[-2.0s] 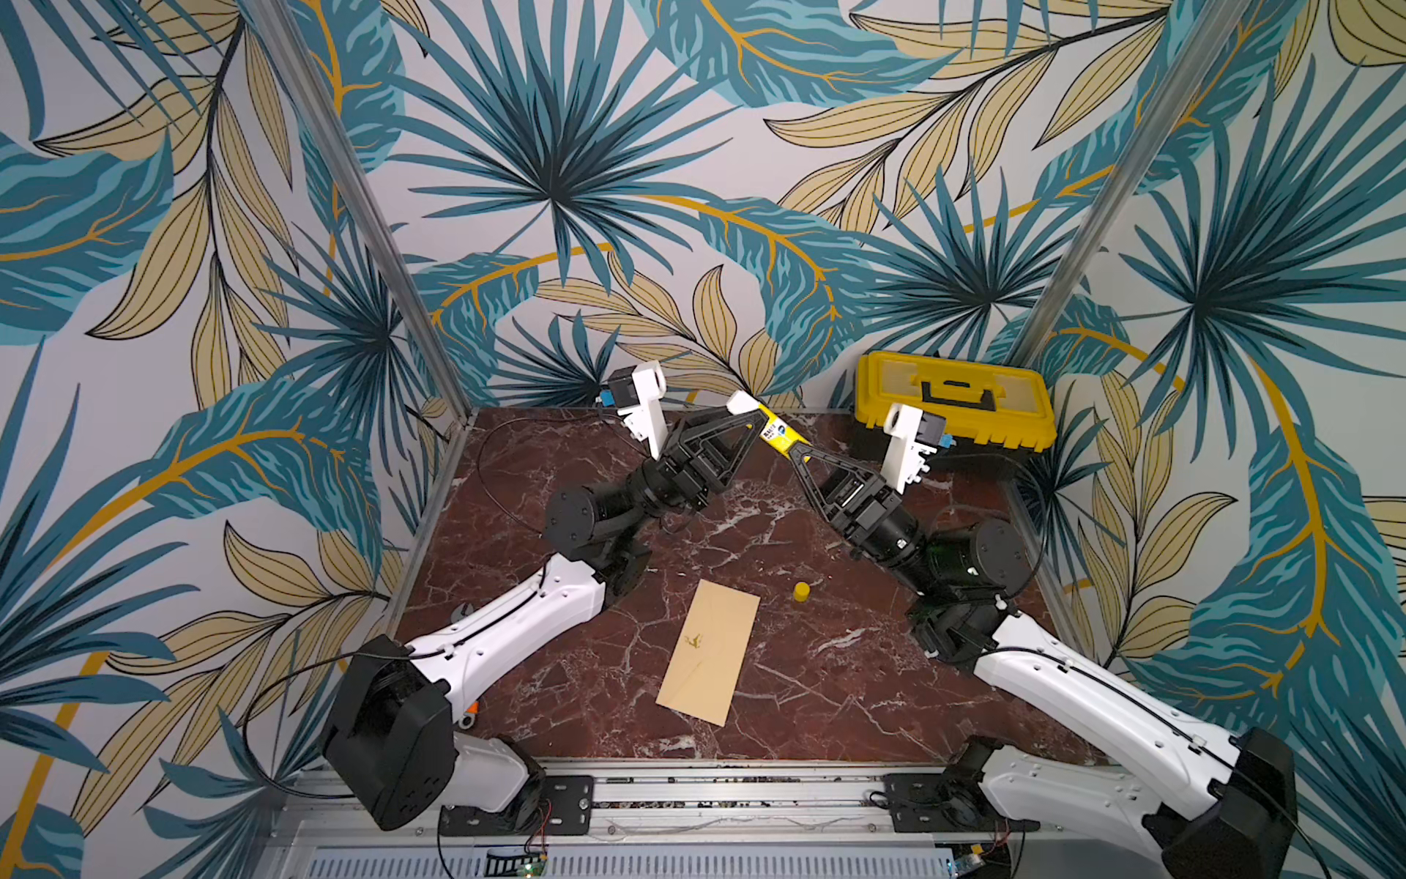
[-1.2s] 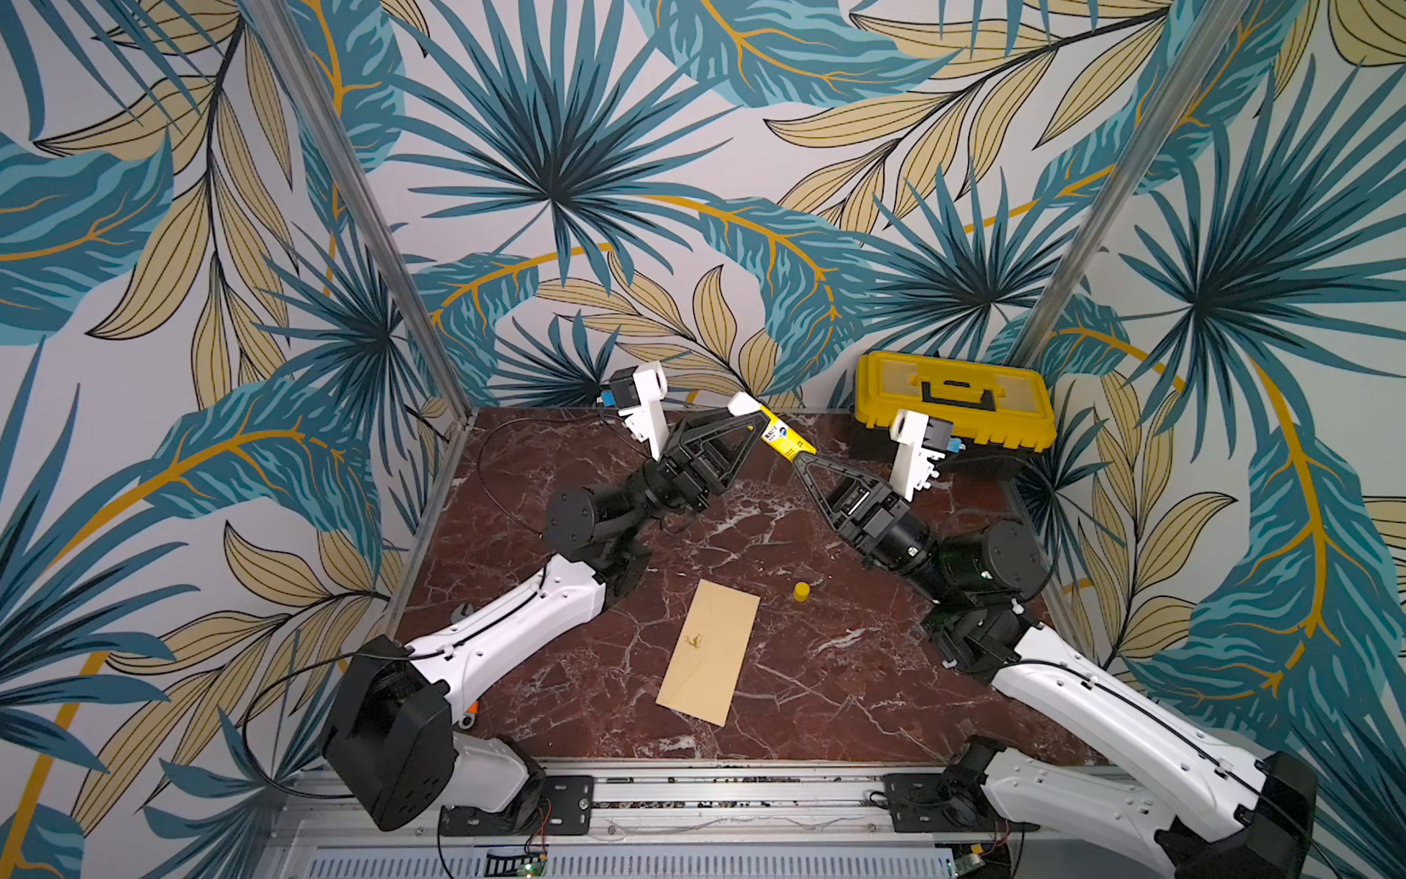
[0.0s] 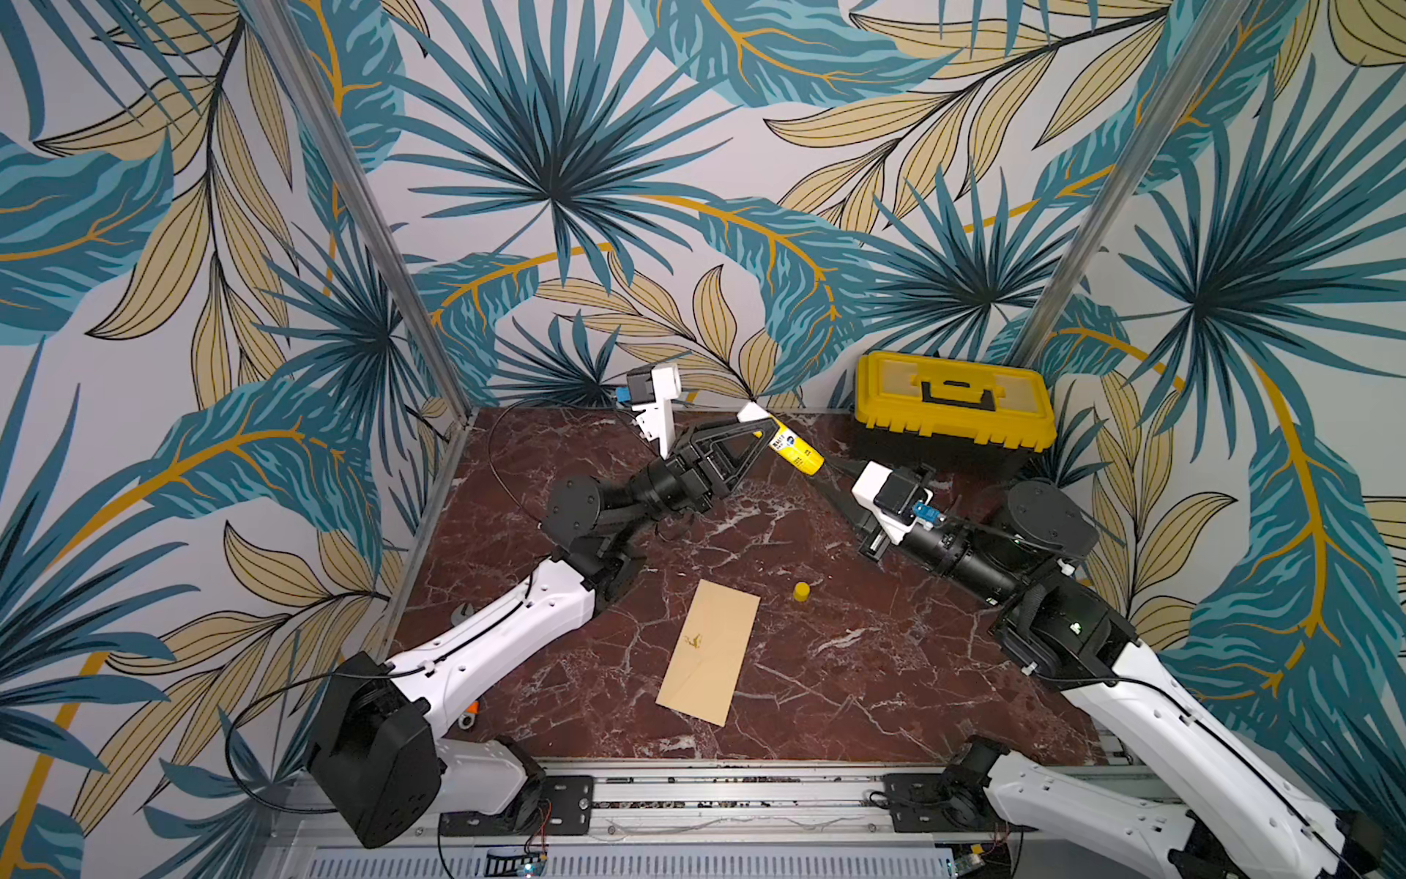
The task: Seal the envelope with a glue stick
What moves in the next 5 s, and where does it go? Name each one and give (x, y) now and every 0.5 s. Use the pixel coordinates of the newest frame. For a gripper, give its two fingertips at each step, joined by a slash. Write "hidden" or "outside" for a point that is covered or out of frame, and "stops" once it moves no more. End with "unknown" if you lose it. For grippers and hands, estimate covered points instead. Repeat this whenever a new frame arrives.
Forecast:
right gripper: (806, 477)/(824, 457) (795, 512)/(833, 477) (784, 492)/(793, 483) (778, 470)/(793, 464) (791, 470)/(806, 461) (789, 466)/(805, 457) (797, 466)/(812, 455) (804, 466)/(819, 453) (802, 489)/(825, 462) (804, 510)/(830, 469) (776, 476)/(795, 460)

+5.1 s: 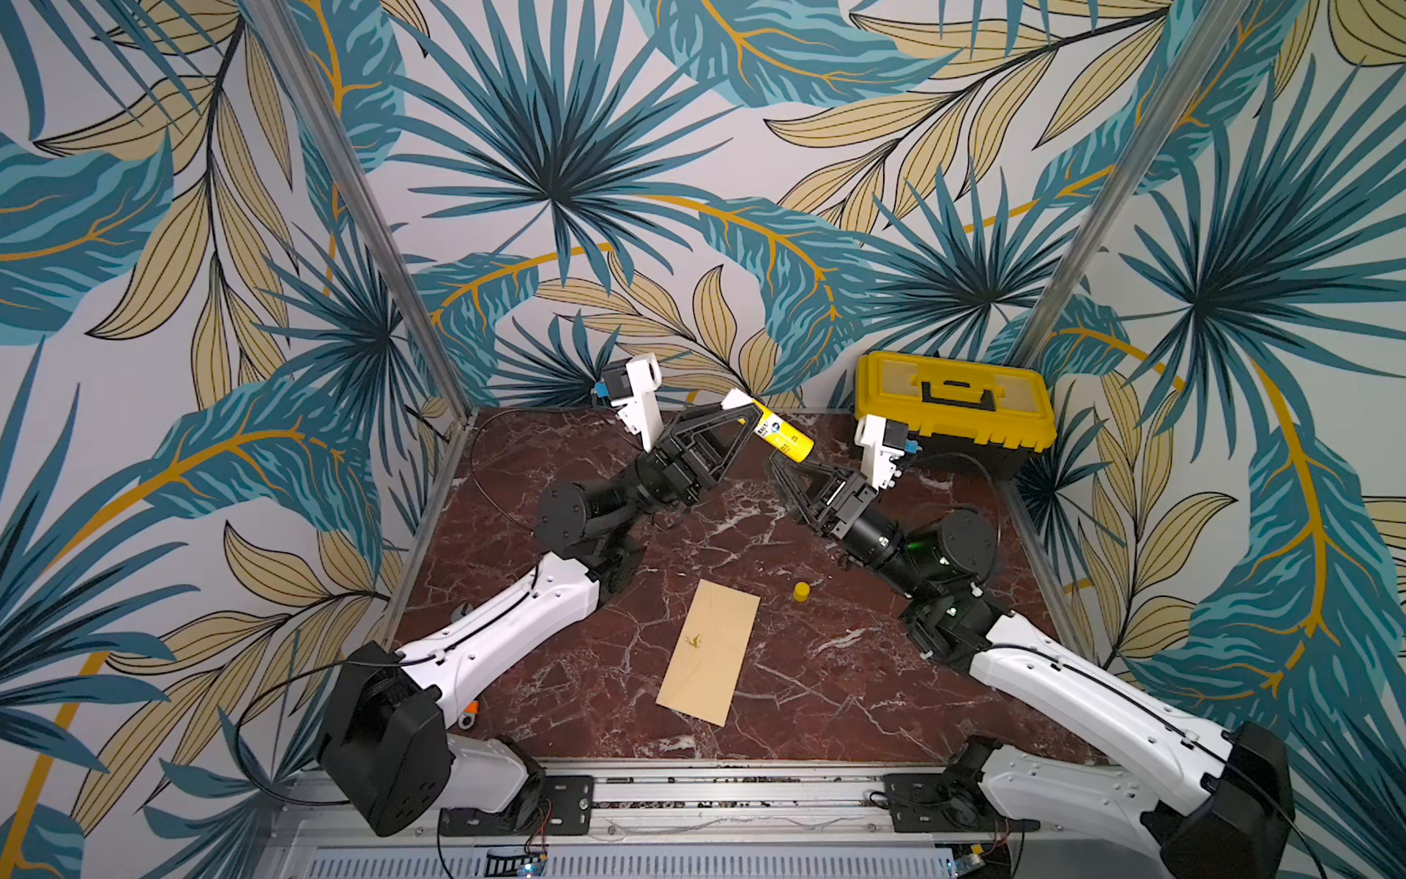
yellow glue stick: (767, 424) (771, 416) (770, 419) (773, 427) (773, 432) (791, 436) (878, 444) (950, 472) (962, 479) stops
left gripper: (753, 404)/(760, 415) (753, 402)/(760, 416) (752, 406)/(759, 419) (756, 412)/(762, 425) (758, 416)/(762, 429) (758, 421)/(765, 434) (769, 452)/(784, 464) (802, 554)/(824, 548) (793, 592)/(817, 603) stops
right gripper: (769, 466)/(787, 457) (760, 450)/(778, 439) (762, 449)/(780, 438) (764, 442)/(783, 431) (772, 444)/(784, 431) (791, 447)/(802, 433) (876, 456)/(887, 441) (936, 479)/(947, 465) (947, 486)/(958, 472) stops

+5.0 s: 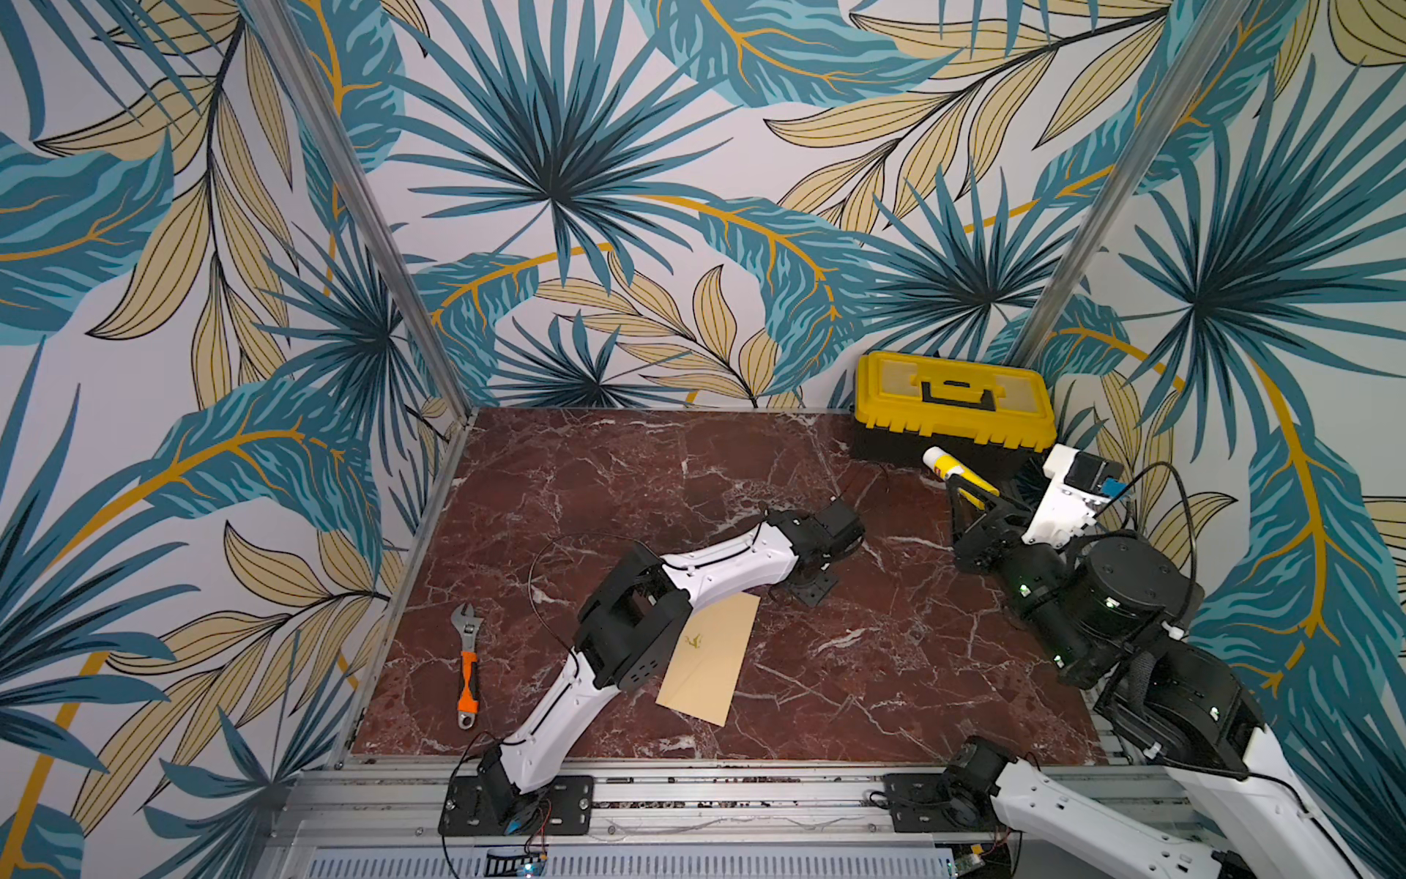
yellow glue stick: (964, 479) (961, 479) (952, 481) (938, 486) (925, 487) (901, 489) (827, 510) (781, 548) (785, 561) stops
left gripper: (791, 593)/(815, 604) (786, 595)/(812, 606) (780, 596)/(802, 601) (780, 595)/(794, 586) (780, 599)/(794, 589) (766, 589)/(778, 575) (726, 562)/(735, 548) (687, 567)/(695, 554) stops
right gripper: (949, 486)/(960, 472) (945, 487)/(956, 473) (937, 489)/(948, 476) (925, 493)/(935, 479) (914, 494)/(923, 481) (890, 496)/(900, 483) (819, 517)/(827, 502) (772, 548)/(790, 545) (775, 561)/(794, 559) stops

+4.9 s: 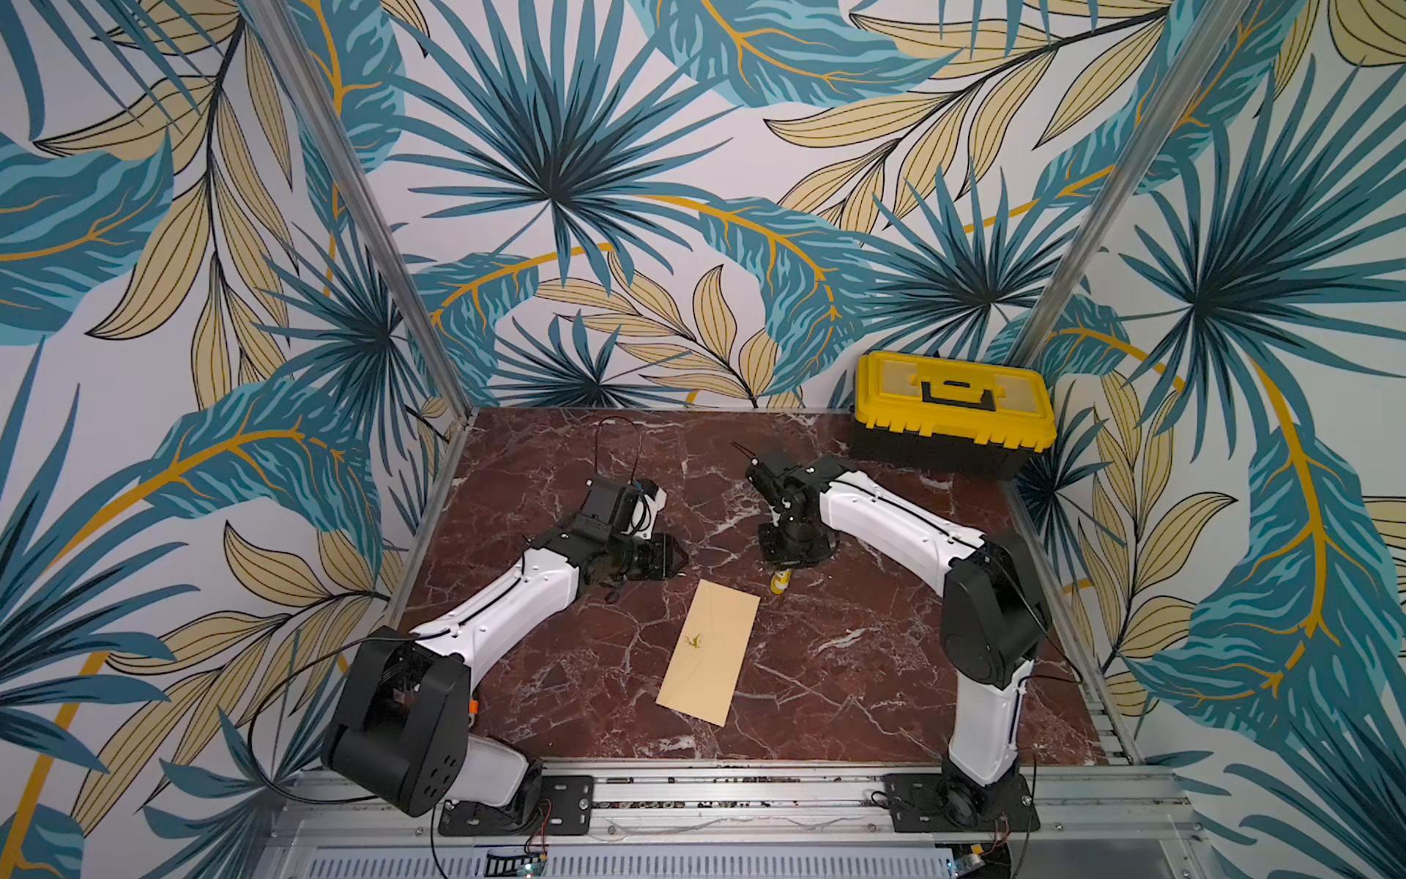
yellow glue stick: (782, 565) (780, 565) (778, 565) (776, 565) (776, 566) (776, 569) (776, 573) (776, 578) (776, 574) hidden (780, 626)

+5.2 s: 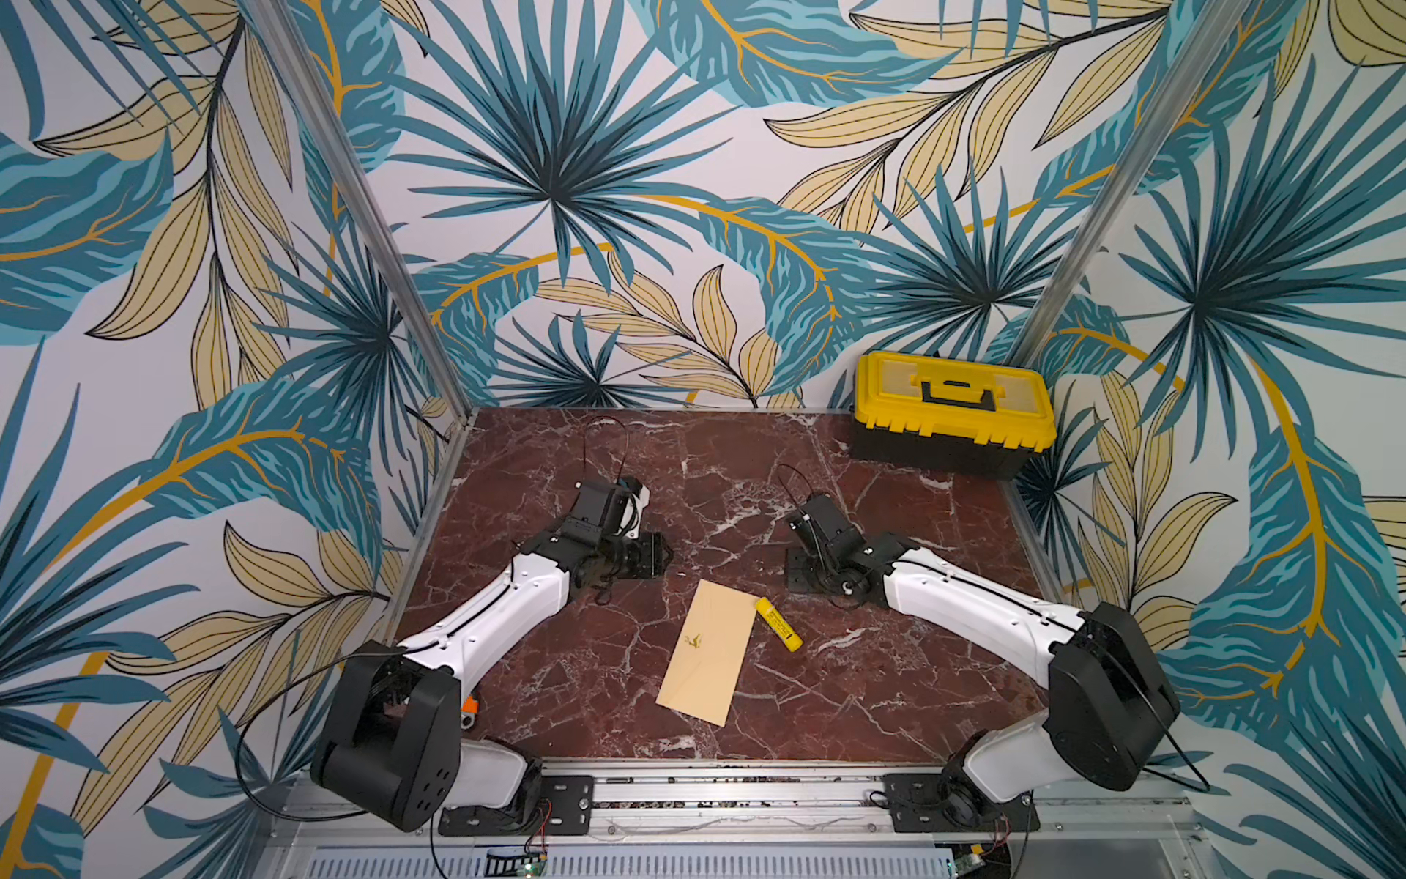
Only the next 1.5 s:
left gripper: (666, 567)/(668, 545) (625, 564)/(608, 538) (590, 550)/(507, 552) (578, 543)/(499, 543)
right gripper: (787, 587)/(789, 554) (820, 573)/(837, 541) (865, 549)/(945, 541) (890, 541)/(967, 541)

